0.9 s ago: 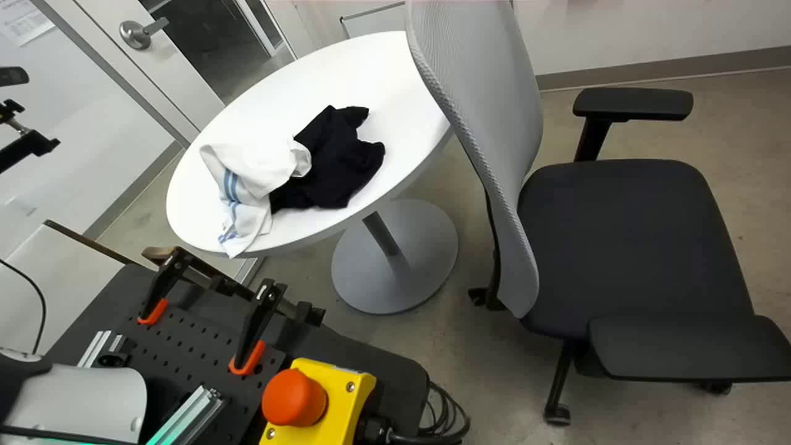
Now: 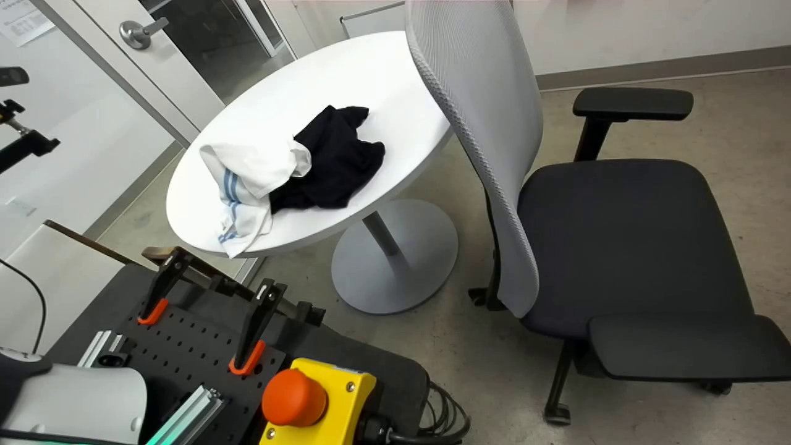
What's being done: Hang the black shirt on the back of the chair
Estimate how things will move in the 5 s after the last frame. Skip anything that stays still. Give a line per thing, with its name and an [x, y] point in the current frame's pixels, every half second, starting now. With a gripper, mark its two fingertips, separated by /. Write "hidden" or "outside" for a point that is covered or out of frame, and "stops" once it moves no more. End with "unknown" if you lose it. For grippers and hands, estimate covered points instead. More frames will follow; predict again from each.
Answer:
black shirt: [329, 162] [329, 162] [329, 162] [329, 162] [329, 162] [329, 162] [329, 162] [329, 162] [329, 161] [328, 158] [323, 140]
gripper: outside [350, 27]/[334, 1] [365, 63]/[353, 36] [362, 92]/[354, 63] [371, 120]/[366, 93] [380, 141]/[375, 117] [380, 154]/[374, 133] [379, 160]/[374, 141] [380, 155]/[377, 147] [376, 146]/[376, 145] [356, 85]/[355, 84]

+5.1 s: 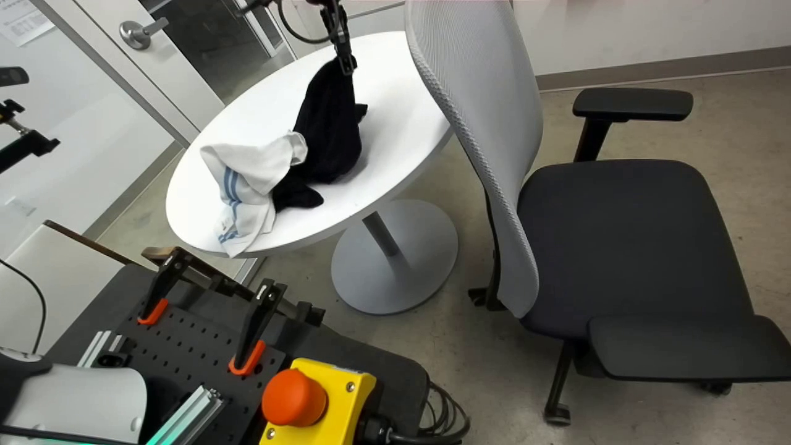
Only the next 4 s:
black shirt: [323, 137] [329, 101] [332, 78] [341, 64] [368, 53] [392, 49] [401, 46] [420, 47] [455, 59]
white towel with blue stripes: [250, 183] [261, 180] [269, 186] [273, 190] stops
gripper: [351, 75]/[350, 73] outside outside outside outside outside outside outside outside

